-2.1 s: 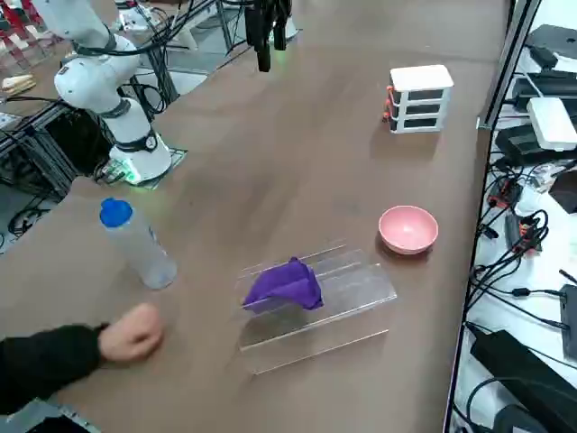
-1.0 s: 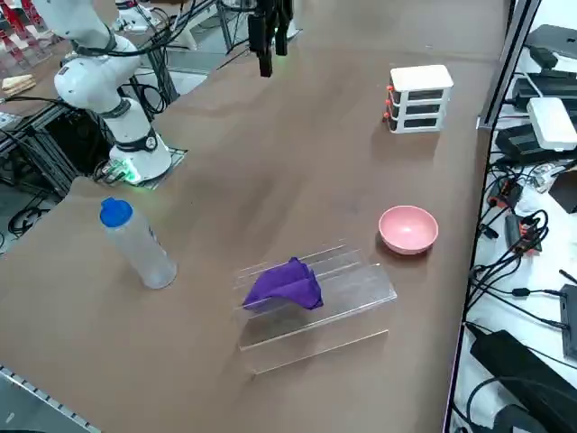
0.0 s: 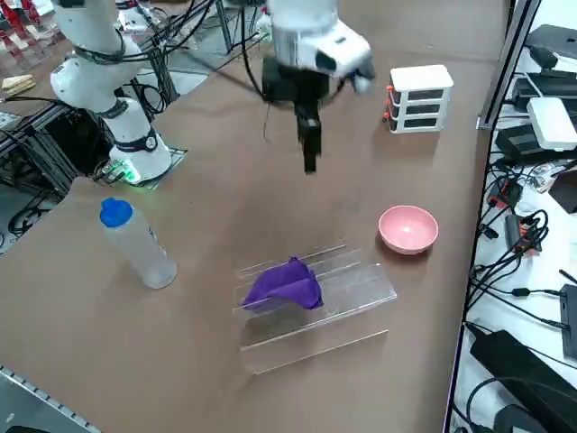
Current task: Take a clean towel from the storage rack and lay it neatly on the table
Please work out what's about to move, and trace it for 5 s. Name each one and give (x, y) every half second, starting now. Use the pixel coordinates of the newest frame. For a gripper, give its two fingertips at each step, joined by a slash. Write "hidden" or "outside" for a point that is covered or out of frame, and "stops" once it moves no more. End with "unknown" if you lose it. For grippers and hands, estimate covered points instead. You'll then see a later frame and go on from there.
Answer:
gripper: (309, 171)/(303, 141) (340, 250)/(329, 217) (339, 306)/(321, 273) (334, 309)/(321, 280) (323, 305)/(311, 275) (326, 310)/(314, 280) (327, 313)/(316, 284) (326, 312)/(317, 286) (322, 315)/(314, 291) (320, 313)/(314, 295) (318, 307)/(315, 300)

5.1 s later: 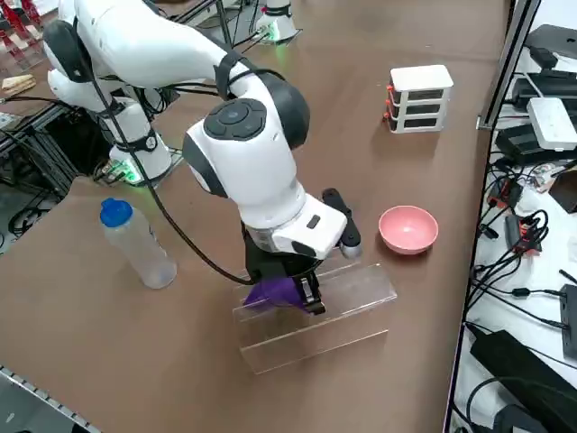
purple towel: (283, 289) (280, 285) (278, 281) (291, 228) (304, 176) (313, 139) (311, 148) (309, 157) (307, 169) (305, 181) (304, 188)
gripper: (317, 306)/(315, 300) (313, 300)/(312, 299) (299, 257)/(299, 256) (273, 167)/(273, 166) (304, 107)/(304, 106) (311, 98)/(311, 97) (311, 81)/(311, 81) (307, 126)/(308, 126) (301, 183)/(302, 183) (310, 203)/(310, 202) (305, 217)/(305, 217)

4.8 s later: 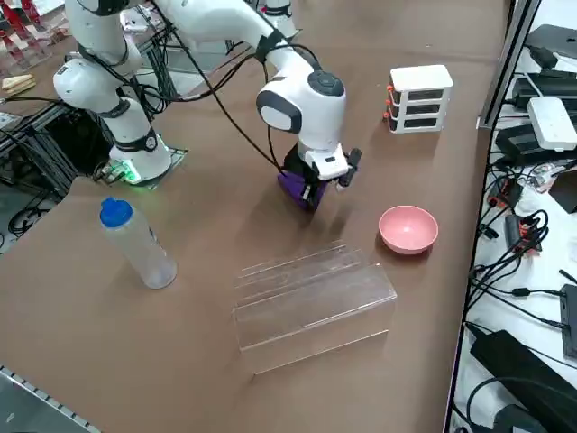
gripper: (310, 208)/(310, 208) (301, 223)/(301, 222) (301, 225)/(307, 212) (299, 228)/(309, 205) (299, 228)/(309, 205) (297, 229)/(304, 215) (296, 232)/(302, 220) (298, 228)/(300, 225) (302, 221)/(303, 220) (303, 210)/(304, 209) (303, 180)/(304, 180)

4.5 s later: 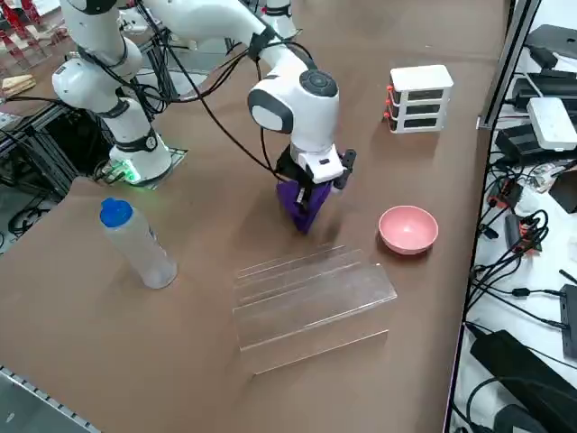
purple towel: (306, 194) (305, 190) (305, 186) (304, 182) (302, 177) stops
gripper: (303, 210)/(304, 209) (303, 180)/(304, 180) (294, 152)/(294, 152) (288, 132)/(288, 132) (282, 129)/(284, 126) (283, 132)/(293, 115) (307, 136)/(324, 120) (322, 148)/(344, 137) (325, 158)/(348, 151) (327, 164)/(349, 158) (327, 165)/(348, 160)

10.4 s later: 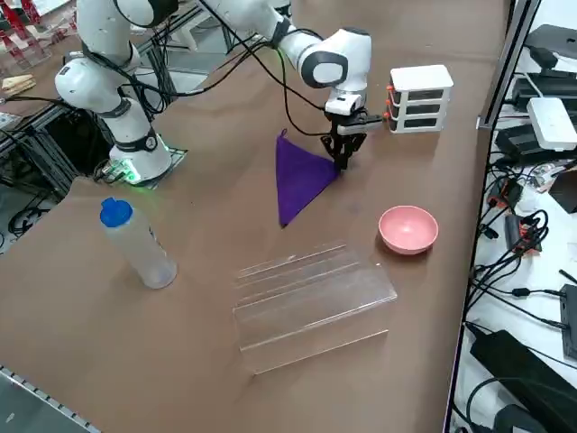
purple towel: (301, 176) (301, 176) (301, 176) (299, 176) (298, 177) (291, 178) (283, 180) (279, 182) stops
gripper: (340, 170)/(341, 169) (341, 168)/(341, 168) (331, 168)/(332, 168) (310, 168)/(310, 167) (278, 165)/(278, 165) (242, 168)/(242, 168) (226, 172)/(226, 172) (221, 173)/(225, 172) (225, 168)/(243, 164) (270, 139)/(291, 129) (298, 103)/(320, 87)

